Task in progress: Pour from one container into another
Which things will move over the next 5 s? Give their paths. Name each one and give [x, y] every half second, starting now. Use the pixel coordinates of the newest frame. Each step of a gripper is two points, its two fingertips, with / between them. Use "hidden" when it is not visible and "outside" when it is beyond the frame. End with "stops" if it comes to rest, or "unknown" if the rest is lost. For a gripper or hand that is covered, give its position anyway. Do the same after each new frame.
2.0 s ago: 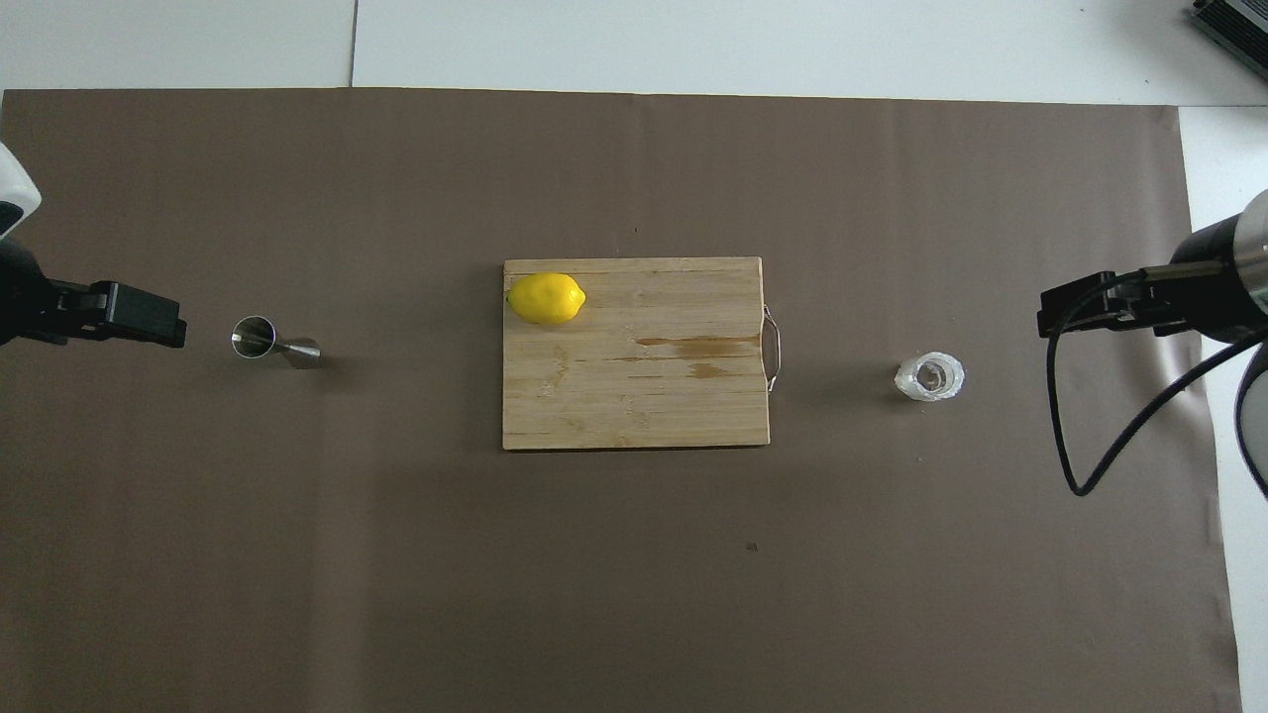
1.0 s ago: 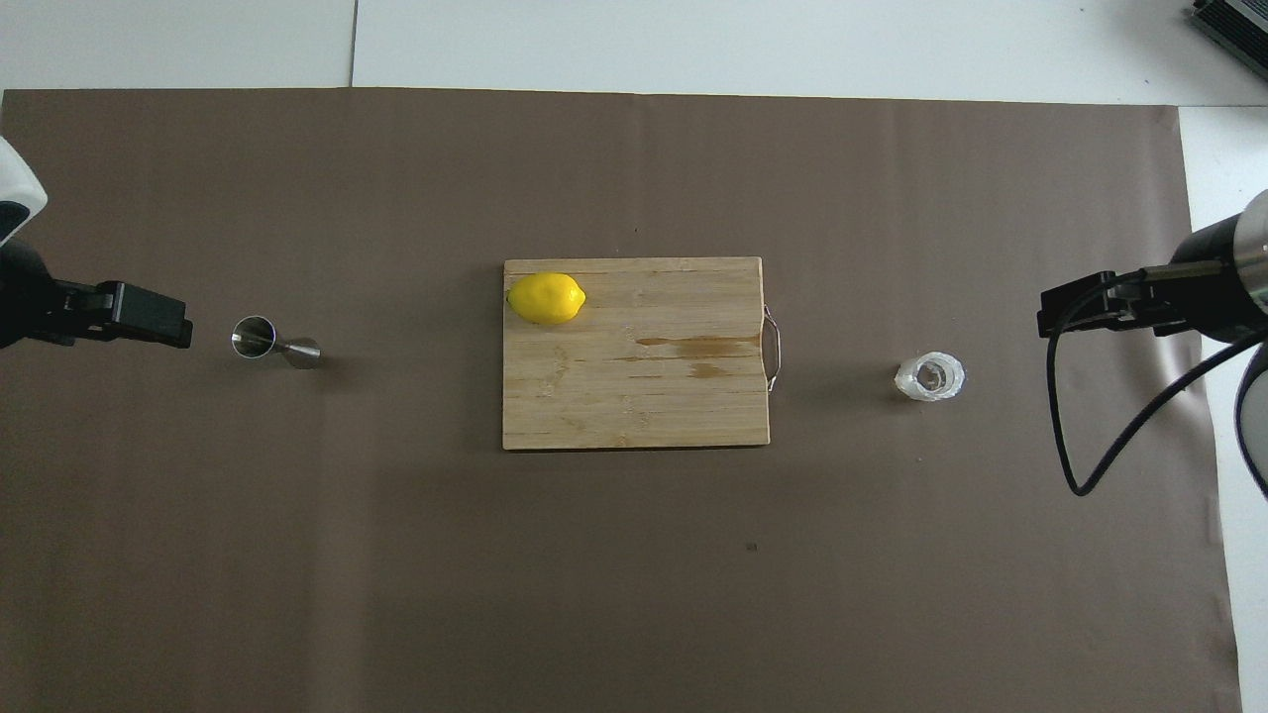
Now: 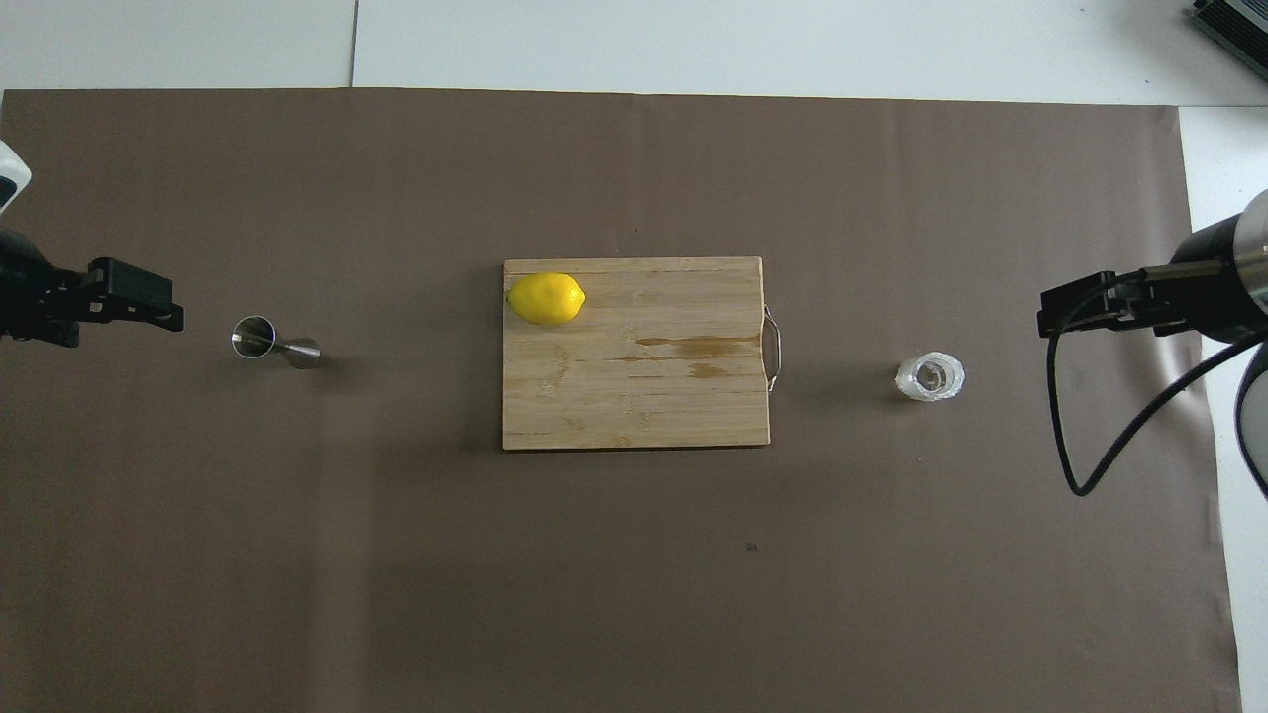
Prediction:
robot's left gripper: [171, 317]/[72, 333] [188, 288]/[126, 355] [190, 295]/[173, 381] [189, 283]/[194, 369] [202, 275]/[212, 352] [212, 279]/[231, 348] [237, 304]/[252, 374] [246, 317]/[259, 388] [244, 314]/[258, 386] [256, 318]/[268, 381] [265, 326]/[273, 371]

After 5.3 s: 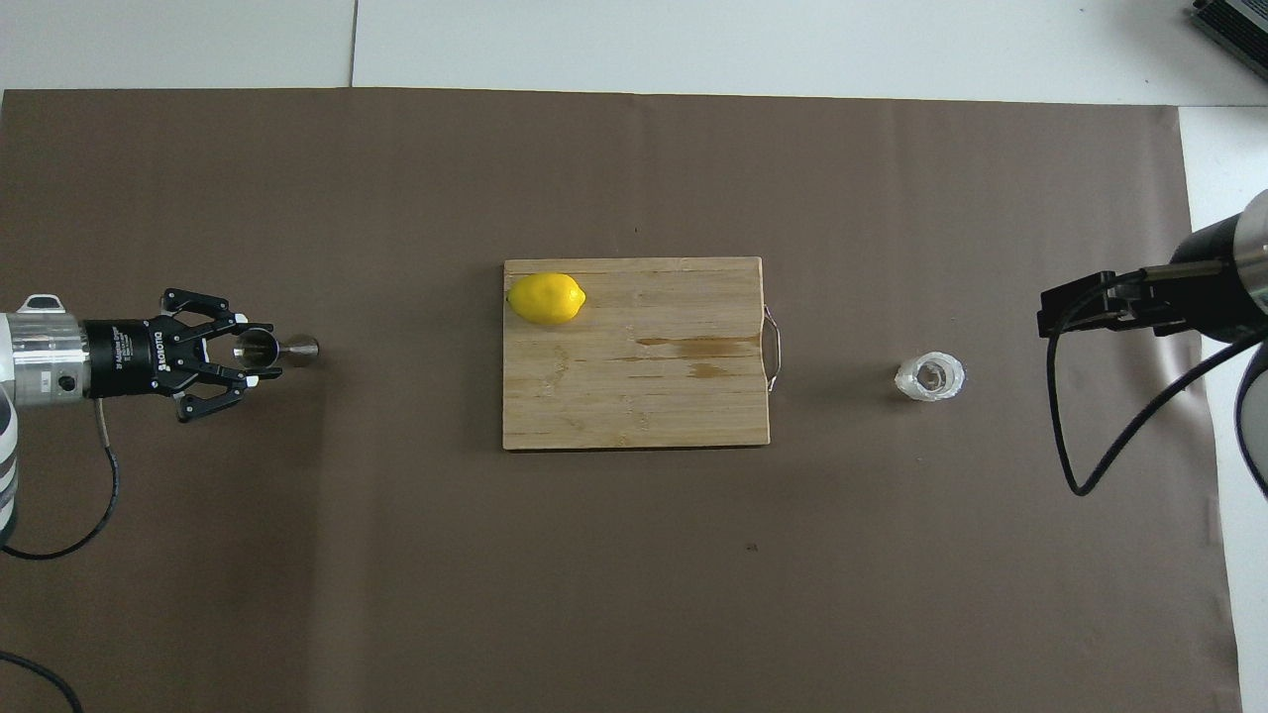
metal jigger: [275, 351] [268, 322] [389, 265] [563, 262] [624, 298] [669, 329] stops
robot's left gripper: [265, 329]/[273, 367] [258, 299]/[268, 337] [381, 236]/[394, 272] [554, 234]/[578, 266] [642, 277]/[674, 302] [661, 309]/[693, 332] [655, 301]/[701, 334] [661, 280]/[722, 331] [613, 229]/[658, 301] [570, 205]/[581, 295] [527, 198]/[505, 283]
robot's right gripper: [1157, 322]/[1055, 320] [1157, 322]/[1055, 320] [1157, 322]/[1055, 320] [1157, 322]/[1055, 320] [1157, 322]/[1055, 320] [1157, 322]/[1055, 320] [1157, 322]/[1055, 320] [1157, 326]/[1055, 324] [1157, 329]/[1055, 327] [1118, 327]/[1032, 361] [1056, 341]/[1014, 410]

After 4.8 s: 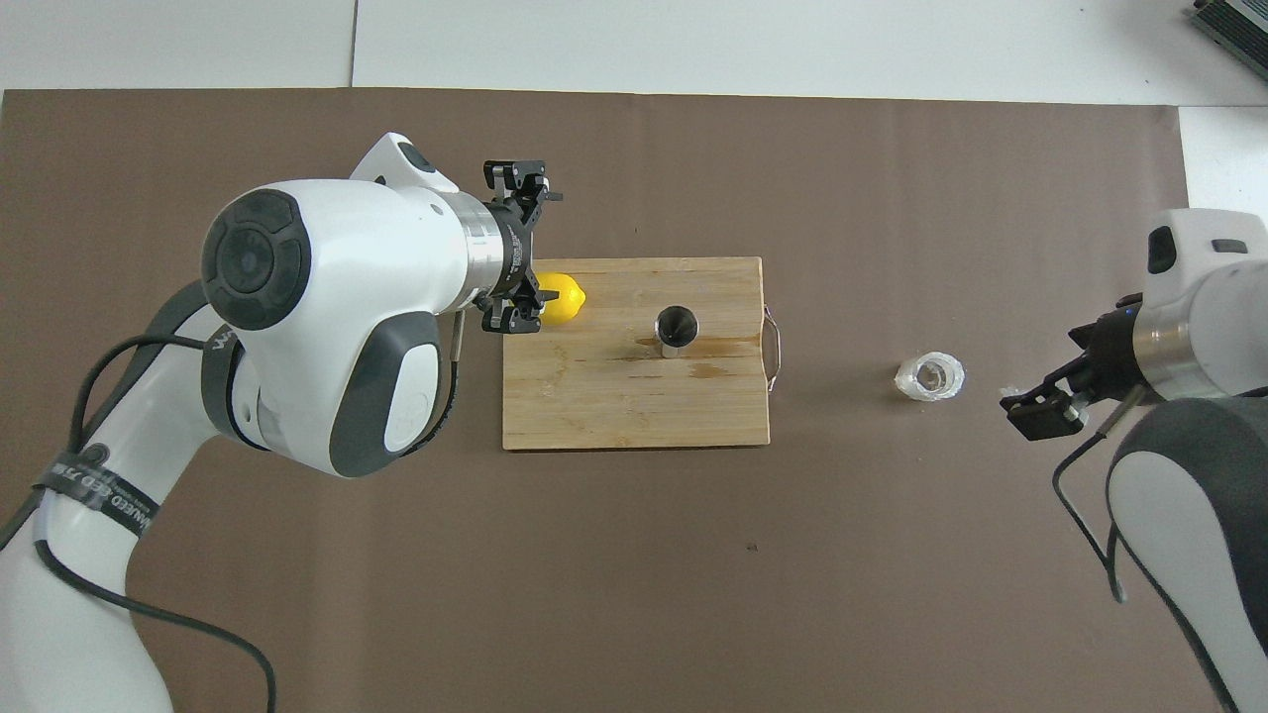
small clear glass: [929, 376] [929, 376] [929, 376] [929, 376] [929, 376] [929, 376] [927, 377] [911, 373] [872, 358] [827, 350] [781, 344]
robot's left gripper: [552, 198]/[551, 288] [474, 211]/[426, 282] [321, 207]/[245, 260] [252, 265]/[152, 264] [250, 308]/[148, 303] [230, 298]/[128, 298] [160, 309]/[47, 306] [146, 313]/[37, 313] [151, 315]/[40, 312] stops
robot's right gripper: [1080, 339]/[1017, 396] [997, 338]/[979, 410] [959, 326]/[955, 395] [939, 344]/[942, 411] [928, 351]/[932, 416] [935, 354]/[938, 417] [925, 357]/[925, 404] [907, 358]/[908, 392] [857, 335]/[854, 371] [812, 322]/[805, 359] [779, 313]/[770, 352]

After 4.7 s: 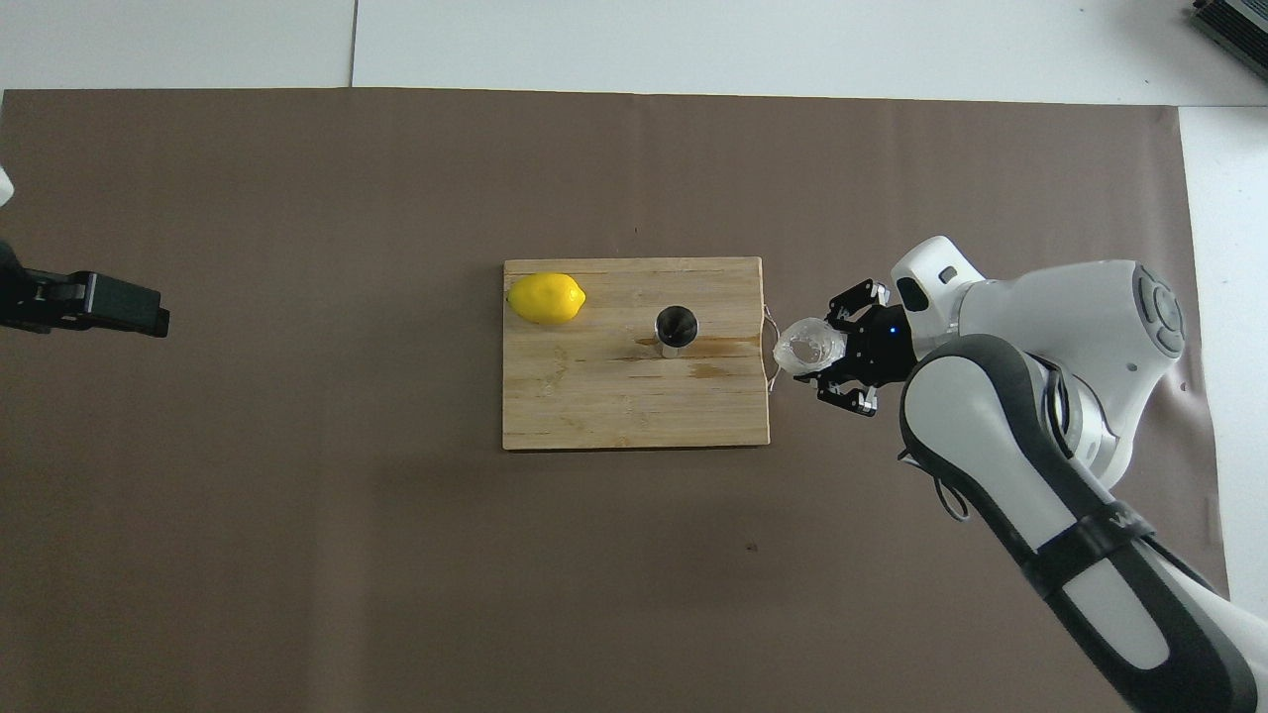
small clear glass: [808, 347] [760, 342] [728, 337] [716, 331] hidden hidden hidden [735, 299] [730, 299] stops
robot's right gripper: [798, 317]/[790, 355] [773, 314]/[762, 352] [756, 311]/[745, 350] [760, 300]/[752, 341] [752, 286]/[747, 326] [759, 275]/[758, 315] [747, 265]/[752, 305] [749, 263]/[760, 301] [741, 266]/[757, 302] stops

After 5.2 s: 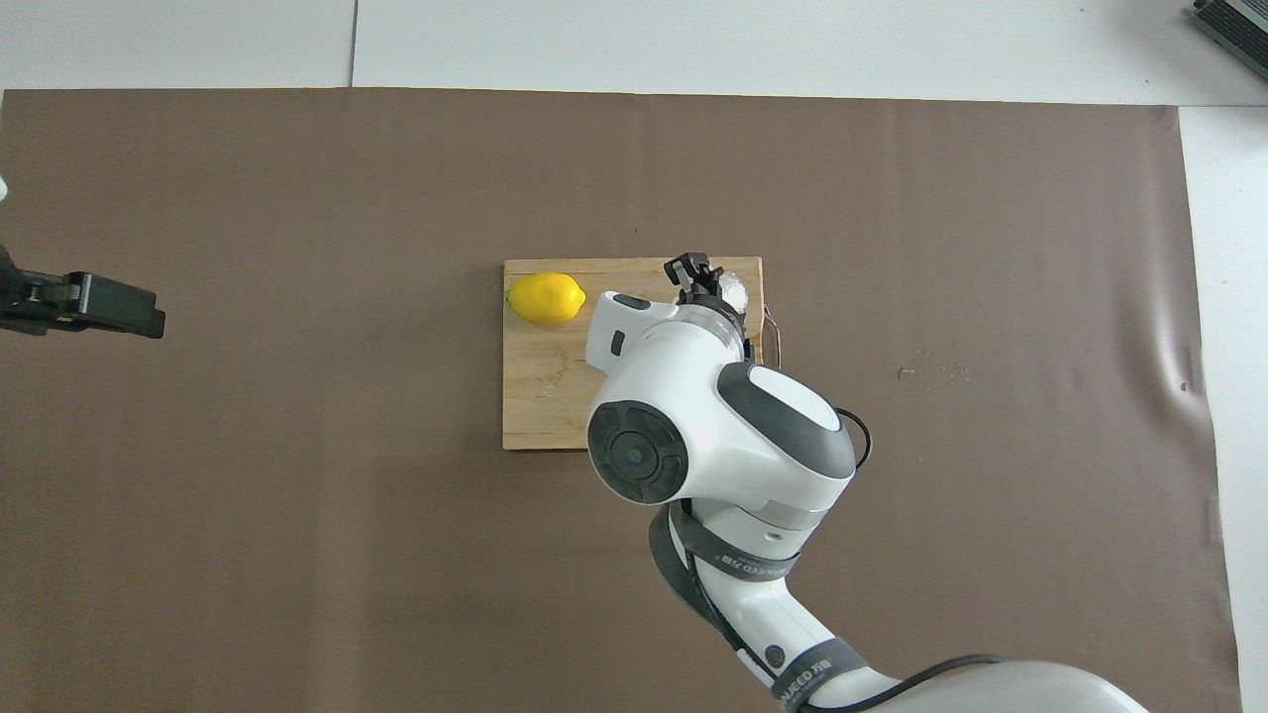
small clear glass: [723, 299] [733, 301] hidden [729, 317] [751, 318] [832, 334] [895, 357] [935, 367] [955, 373] stops
robot's right gripper: [740, 266]/[756, 302] [746, 269]/[757, 308] [747, 278]/[752, 319] [775, 276]/[776, 317] [822, 293]/[821, 331] [846, 329]/[845, 363] [902, 346]/[903, 380] [950, 353]/[952, 387] [972, 334]/[974, 400] [1034, 326]/[1020, 400] [999, 305]/[943, 365]

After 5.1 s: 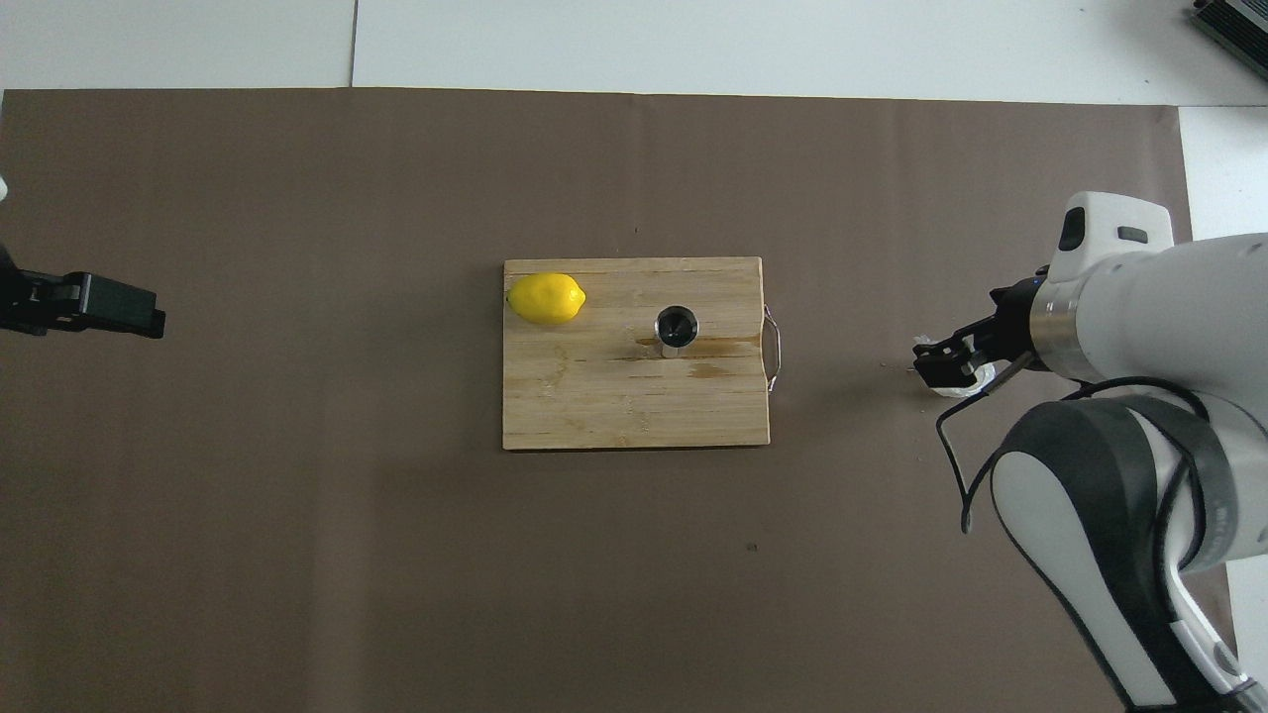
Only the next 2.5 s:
robot's right gripper: [1001, 299]/[933, 348] [1045, 313]/[955, 328] [1134, 317]/[1029, 320] [1167, 327]/[1057, 320] [1169, 325]/[1059, 318] [1207, 323]/[1095, 311]

